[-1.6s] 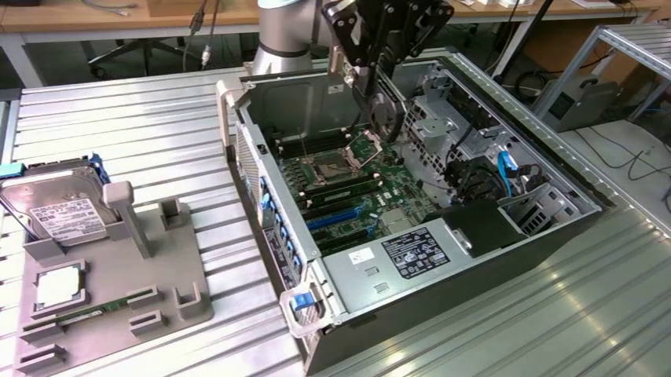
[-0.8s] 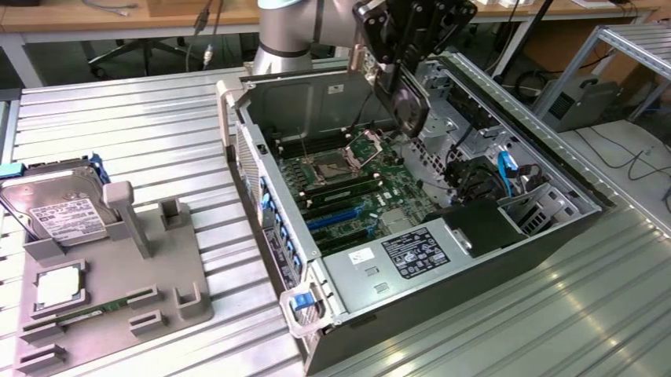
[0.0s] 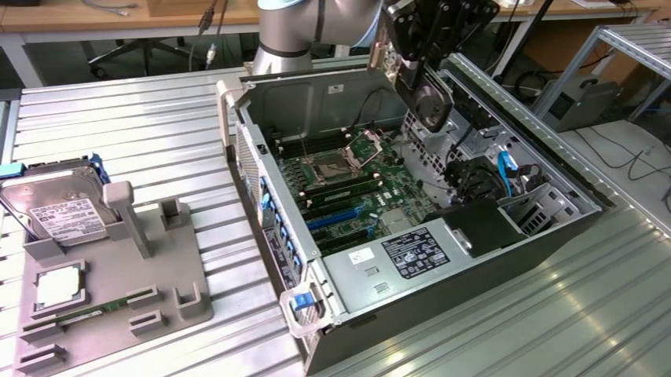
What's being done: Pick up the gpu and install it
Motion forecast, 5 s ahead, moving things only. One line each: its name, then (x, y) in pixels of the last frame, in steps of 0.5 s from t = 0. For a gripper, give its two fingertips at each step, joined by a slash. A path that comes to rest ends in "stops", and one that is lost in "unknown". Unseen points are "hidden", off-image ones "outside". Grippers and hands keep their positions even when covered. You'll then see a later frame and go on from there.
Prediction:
graphics card: (416, 85) (427, 83) (437, 81) (448, 80) (449, 80) (451, 81) (452, 82) (452, 84) (450, 88) stops
gripper: (423, 80)/(411, 83) (439, 78)/(427, 80) (450, 76)/(439, 78) (458, 75)/(446, 77) (465, 74)/(454, 76) (465, 74)/(454, 76) (462, 80)/(451, 82) (460, 83)/(449, 85) (456, 88)/(446, 90) stops

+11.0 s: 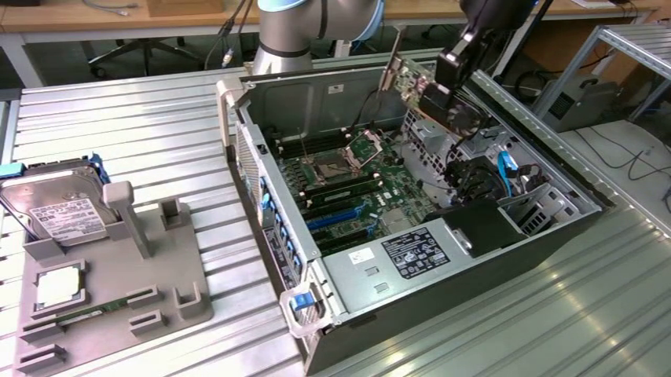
graphics card: (435, 97) (433, 97) (431, 97) (428, 98) (426, 98) (425, 99) (424, 100) stops

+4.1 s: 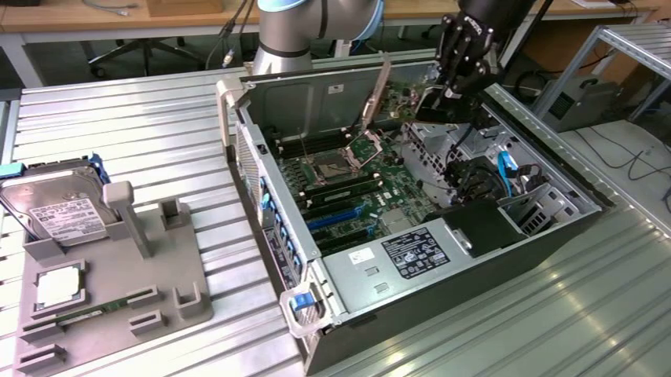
graphics card: (423, 103) (423, 103) (423, 104) (424, 105) (424, 106) (425, 107) (424, 108) (421, 109) (414, 110) (405, 112) (398, 114)
gripper: (437, 98)/(441, 106) (436, 98)/(442, 106) (436, 98)/(442, 107) (435, 99)/(442, 107) (436, 99)/(443, 107) (436, 99)/(443, 107) (437, 100)/(444, 108) (434, 101)/(441, 109) (427, 102)/(434, 110) (417, 104)/(424, 113) (411, 106)/(418, 114)

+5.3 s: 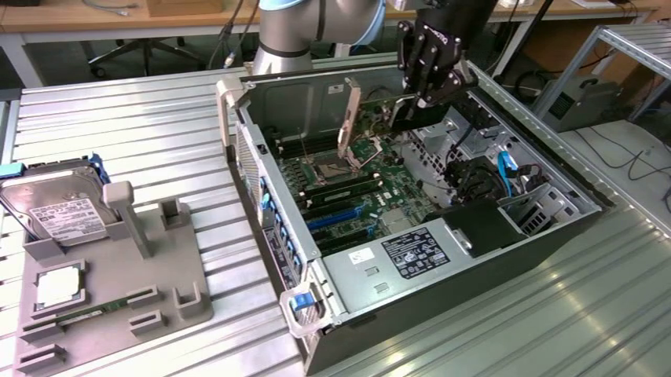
graphics card: (394, 115) (389, 117) (384, 118) (381, 119) (378, 122) (376, 125) (373, 131) (371, 138) (370, 143) (367, 147) (364, 150)
gripper: (408, 107)/(415, 115) (402, 108)/(409, 117) (398, 109)/(404, 118) (395, 110)/(401, 118) (392, 112)/(398, 121) (389, 116)/(395, 125) (387, 120)/(393, 129) (385, 126)/(391, 135) (383, 131)/(389, 140) (381, 136)/(387, 144) (379, 139)/(385, 148)

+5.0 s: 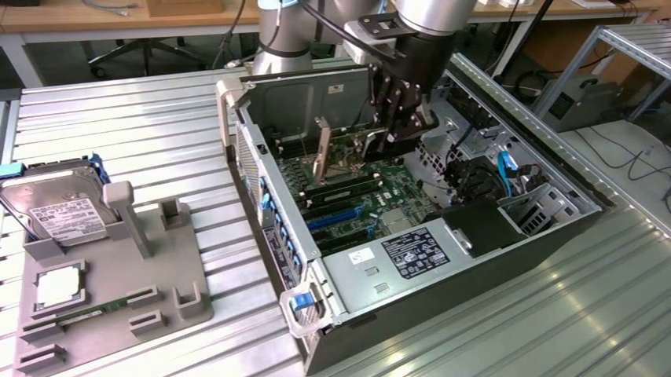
graphics card: (364, 150) (361, 154) (357, 160) (355, 162) (354, 164) (352, 165) (352, 167) (352, 168) (351, 169) (352, 174) (353, 179)
gripper: (379, 139)/(385, 148) (377, 142)/(383, 151) (372, 148)/(378, 157) (369, 153)/(375, 162) (368, 155)/(373, 164) (366, 157)/(372, 166) (365, 158)/(371, 167) (365, 158)/(371, 167) (365, 159)/(371, 168) (366, 162)/(372, 171) (367, 167)/(372, 176)

